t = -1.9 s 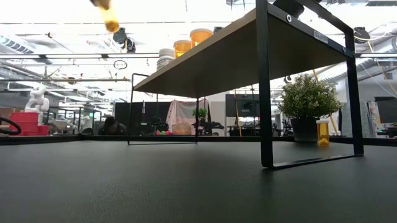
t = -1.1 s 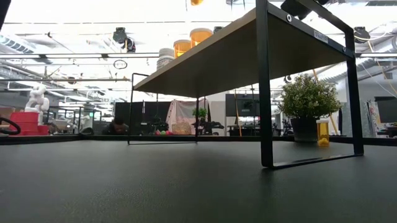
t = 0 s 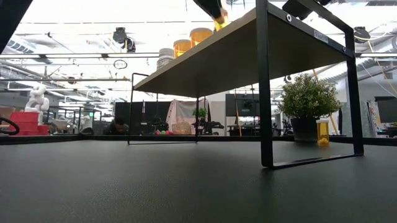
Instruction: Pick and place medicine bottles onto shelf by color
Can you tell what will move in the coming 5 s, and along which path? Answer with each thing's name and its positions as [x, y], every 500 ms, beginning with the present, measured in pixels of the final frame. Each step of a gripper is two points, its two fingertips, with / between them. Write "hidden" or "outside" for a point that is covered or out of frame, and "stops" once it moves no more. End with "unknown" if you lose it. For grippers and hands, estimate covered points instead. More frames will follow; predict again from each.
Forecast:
small amber pill bottle: [220, 23] [216, 30] [216, 29] [216, 30] [218, 31] [215, 31] [215, 31] [215, 31] [216, 31] [221, 30] [225, 30]
left gripper: [216, 18]/[222, 17] [210, 27]/[215, 27] [210, 25]/[216, 25] [210, 25]/[216, 25] [214, 23]/[223, 21] [207, 21]/[217, 20] [198, 20]/[208, 24] [186, 39]/[195, 40] [189, 52]/[196, 50] [198, 47]/[205, 45] [207, 42]/[213, 40]

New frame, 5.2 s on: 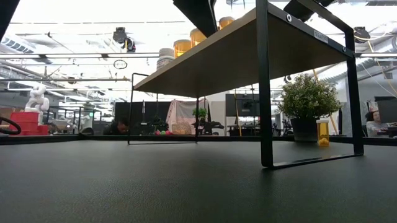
small amber pill bottle: [323, 133] [323, 133] [323, 133] [323, 133] [323, 133] [323, 133] [323, 133] [323, 133] [323, 131] [318, 115] hidden
left gripper: [210, 40]/[216, 38] outside [102, 29]/[115, 32] [116, 38]/[127, 39] [139, 53]/[146, 51] [157, 65]/[162, 60] [156, 68]/[160, 62] [155, 70]/[159, 64] [155, 70]/[159, 64] [133, 52]/[137, 50] [105, 18]/[110, 19]
right gripper: [287, 28]/[295, 30] [292, 36]/[301, 37] [301, 55]/[312, 56] [308, 77]/[319, 77] [311, 99]/[323, 98] [314, 117]/[325, 115] [315, 123]/[326, 119] [317, 124]/[326, 120] [318, 122]/[327, 118] [315, 106]/[324, 102] [302, 58]/[312, 55]

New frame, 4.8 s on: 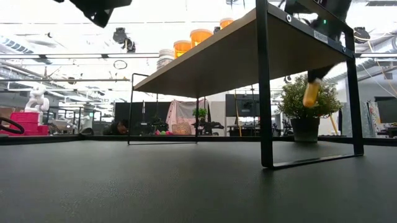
left gripper: [100, 26]/[104, 27] [108, 14]/[112, 15] outside outside outside outside outside outside outside outside outside
right gripper: [311, 82]/[321, 79] [289, 33]/[298, 31] [276, 15]/[285, 14] outside outside outside outside outside outside outside outside

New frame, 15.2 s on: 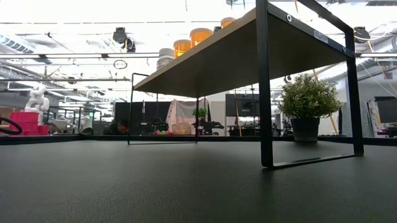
left gripper: outside outside [243, 8]/[254, 2] [244, 15]/[257, 5] [237, 9]/[253, 2] [230, 0]/[246, 0] outside outside outside outside outside

